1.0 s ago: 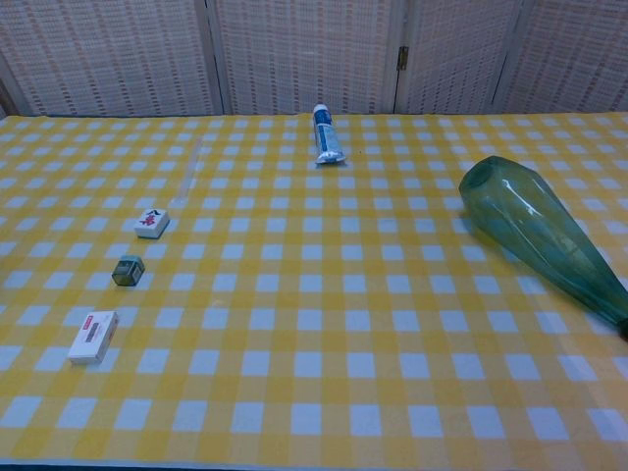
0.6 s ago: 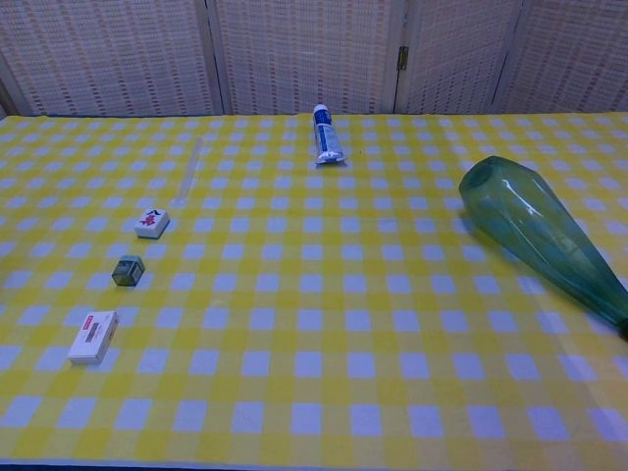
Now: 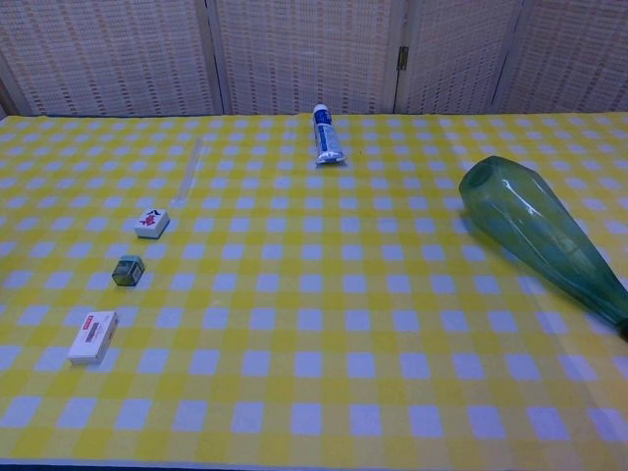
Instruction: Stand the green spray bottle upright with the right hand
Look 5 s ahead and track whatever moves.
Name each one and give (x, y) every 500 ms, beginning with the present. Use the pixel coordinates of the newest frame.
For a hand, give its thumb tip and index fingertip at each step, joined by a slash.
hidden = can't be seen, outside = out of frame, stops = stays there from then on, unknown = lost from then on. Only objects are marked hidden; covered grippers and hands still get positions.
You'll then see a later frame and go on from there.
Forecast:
green spray bottle: (549, 245) (549, 245) (549, 245) (535, 254) (494, 253) (455, 230) (436, 221) (422, 212) (427, 216) (427, 216) (425, 211)
right robot hand: outside outside outside (626, 366)/(584, 294) (611, 352)/(513, 277) (538, 319)/(459, 247) (509, 286)/(440, 213) (498, 242)/(420, 165) (466, 223)/(390, 170) (442, 239)/(369, 195) (434, 237)/(381, 205)

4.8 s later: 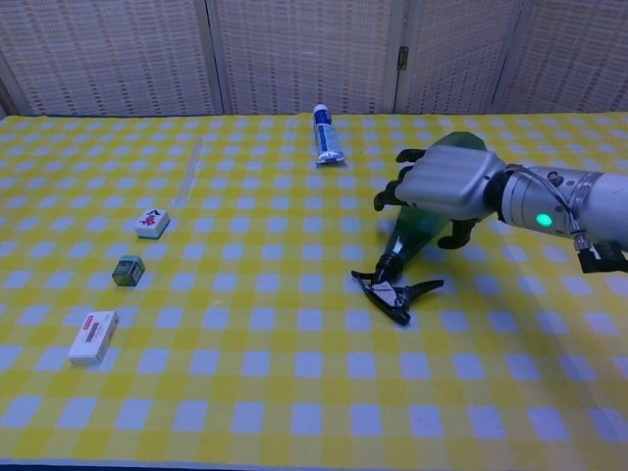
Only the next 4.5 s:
green spray bottle: (427, 216) (423, 203) (385, 150) (426, 121) (445, 124) (442, 129) (445, 135) stops
right robot hand: (439, 243)/(376, 207) (428, 229)/(390, 203) (383, 166)/(360, 128) (435, 104)/(438, 75) (458, 99)/(465, 76) (451, 102)/(457, 79) (450, 104)/(462, 68) (478, 105)/(494, 54) outside outside

